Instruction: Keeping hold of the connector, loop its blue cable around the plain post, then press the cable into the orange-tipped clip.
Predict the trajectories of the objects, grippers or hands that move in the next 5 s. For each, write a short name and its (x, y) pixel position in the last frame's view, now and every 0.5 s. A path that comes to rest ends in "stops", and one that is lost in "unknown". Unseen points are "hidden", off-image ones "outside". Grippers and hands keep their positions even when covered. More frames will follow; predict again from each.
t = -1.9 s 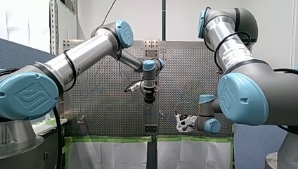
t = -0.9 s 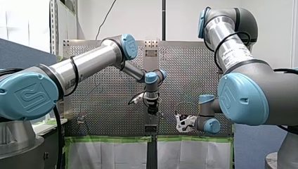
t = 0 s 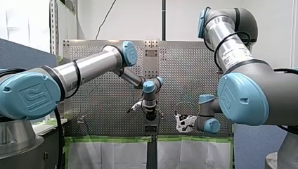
robot's left gripper: (152, 122) (147, 132) (145, 132) (144, 135) (143, 141) (145, 141) (145, 138) (141, 132) (139, 135) (142, 131) (148, 129)

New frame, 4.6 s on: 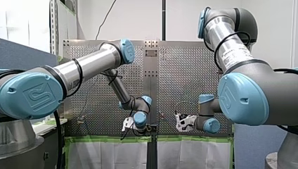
robot's left gripper: (143, 131) (149, 128) (149, 126) (148, 123) (146, 126) (144, 127) (146, 125) (145, 124) (147, 124) (149, 122) (151, 117)
robot's right gripper: (180, 118) (180, 118) (180, 118) (180, 118) (180, 118) (180, 118) (181, 118) (183, 118) (183, 118) (185, 118) (187, 117)

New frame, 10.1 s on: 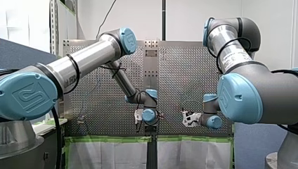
robot's left gripper: (155, 114) (154, 116) (153, 115) (153, 114) (154, 113) (152, 111) (151, 111) (150, 111) (150, 111) (149, 114) (151, 114)

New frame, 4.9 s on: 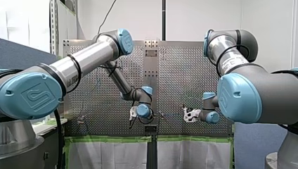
robot's left gripper: (151, 115) (152, 112) (151, 116) (159, 116) (159, 116) (159, 116) (157, 107) (152, 102) (148, 94) (143, 91) (136, 89)

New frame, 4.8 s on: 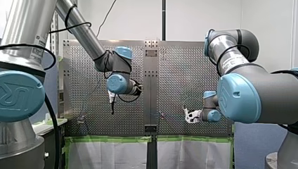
blue cable with connector: (142, 106) (142, 105) (143, 104) (144, 103) (145, 101) (146, 99) stops
robot's left gripper: (139, 90) (132, 88) (126, 92) (127, 88) (127, 88) (127, 89) stops
robot's right gripper: (189, 114) (189, 112) (189, 112) (191, 106) (193, 91) (197, 78) (204, 73) (210, 74) stops

